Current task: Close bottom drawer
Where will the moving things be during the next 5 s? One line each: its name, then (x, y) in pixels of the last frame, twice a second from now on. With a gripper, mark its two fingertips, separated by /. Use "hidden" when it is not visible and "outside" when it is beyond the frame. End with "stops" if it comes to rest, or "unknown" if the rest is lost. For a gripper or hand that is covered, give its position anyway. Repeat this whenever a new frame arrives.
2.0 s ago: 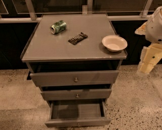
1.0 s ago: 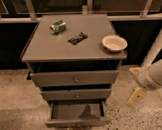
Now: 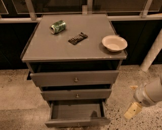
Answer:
robot gripper with yellow fingers: (130, 87)/(126, 119) (125, 100)/(119, 125) (121, 108)/(113, 129) (117, 112)/(112, 126) (114, 116)/(113, 123) (113, 119)/(113, 121) (113, 118)/(113, 120) (112, 117)/(112, 119) (109, 118)/(109, 120) (109, 118)/(109, 120) (108, 119)/(108, 121)

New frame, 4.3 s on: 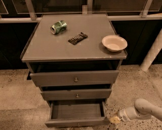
gray wooden drawer with metal knob: (78, 114) (78, 114) (78, 114) (78, 114) (78, 114) (78, 114) (78, 114) (78, 113) (78, 113) (78, 112) (78, 110)
robot gripper with yellow fingers: (109, 118)/(109, 120) (108, 119)/(108, 121) (107, 120)/(107, 122) (106, 121)/(106, 123) (106, 121)/(106, 124) (106, 122)/(106, 125) (106, 123)/(106, 125) (106, 124)/(106, 126) (105, 123)/(106, 125) (105, 120)/(105, 122) (104, 118)/(104, 120)

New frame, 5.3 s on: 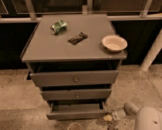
gray wooden drawer with metal knob: (78, 109) (78, 108) (78, 108) (78, 106) (77, 105) (78, 104) (78, 102) stops
robot gripper with yellow fingers: (104, 117)/(104, 119) (103, 116)/(104, 118) (103, 114)/(104, 116) (103, 112)/(104, 114) (103, 110)/(104, 112) (103, 109)/(104, 111) (104, 105)/(105, 107) (105, 104)/(105, 106) (105, 104)/(106, 106) (107, 110)/(108, 112) (107, 113)/(107, 115)

